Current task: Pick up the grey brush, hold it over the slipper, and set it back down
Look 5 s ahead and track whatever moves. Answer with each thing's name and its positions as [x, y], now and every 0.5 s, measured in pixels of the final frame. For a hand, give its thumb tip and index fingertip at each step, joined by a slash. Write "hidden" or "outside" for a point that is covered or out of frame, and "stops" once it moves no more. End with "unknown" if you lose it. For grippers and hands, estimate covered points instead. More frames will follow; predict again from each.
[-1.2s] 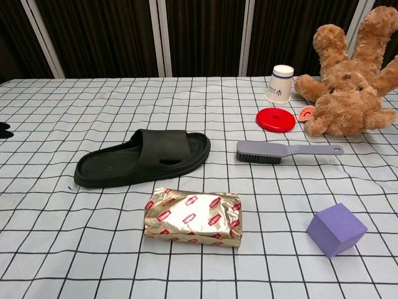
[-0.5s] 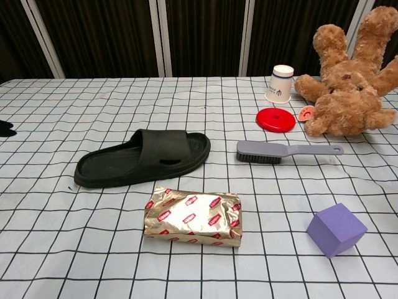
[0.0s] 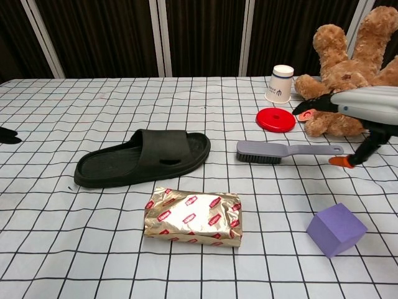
grey brush: [283, 151] [283, 151] [283, 151] [283, 151] [284, 151] [284, 150] [282, 150] [277, 142] [258, 130] [221, 127] [199, 134]
left robot hand: [0, 192]/[22, 141] [0, 193]/[24, 142] [0, 189]/[16, 137] [0, 189]/[15, 137] [0, 190]/[17, 138] [0, 193]/[20, 142] [0, 199]/[26, 147] [11, 197]/[45, 143] [41, 189]/[81, 138] [49, 199]/[87, 156] [51, 208]/[88, 165]
right robot hand: [329, 161]/[293, 113] [275, 174]/[246, 141] [262, 164]/[238, 135] [260, 159]/[241, 136] [263, 159]/[249, 142] [262, 159]/[251, 142] [260, 158]/[250, 140] [255, 150]/[245, 132] [235, 137]/[225, 119] [198, 132]/[190, 114] [174, 139]/[168, 120]

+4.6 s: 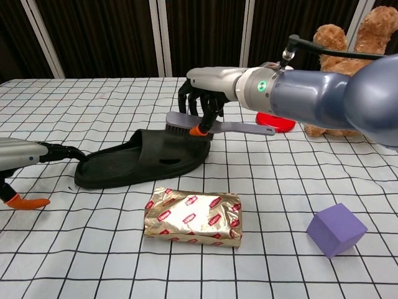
grey brush: [213, 126] [195, 136] [197, 137] [200, 137] [199, 140] [197, 143] [215, 139] [243, 133] [278, 137] [295, 153] [297, 159]
left robot hand: [50, 202]/[86, 159] [51, 210]/[88, 167] [52, 211]/[90, 167] [52, 211]/[91, 167] [53, 213]/[92, 168] [52, 216]/[93, 170] [50, 214]/[91, 170] [36, 202]/[76, 138] [11, 187]/[47, 111] [0, 186]/[35, 121] [0, 185]/[36, 122]
right robot hand: [190, 131]/[183, 113] [170, 141]/[165, 122] [172, 141]/[168, 122] [175, 141]/[171, 122] [174, 144]/[169, 125] [172, 148]/[167, 128] [191, 142]/[187, 124] [219, 136]/[214, 118] [253, 141]/[246, 121] [276, 160]/[257, 131] [296, 154]/[267, 113]

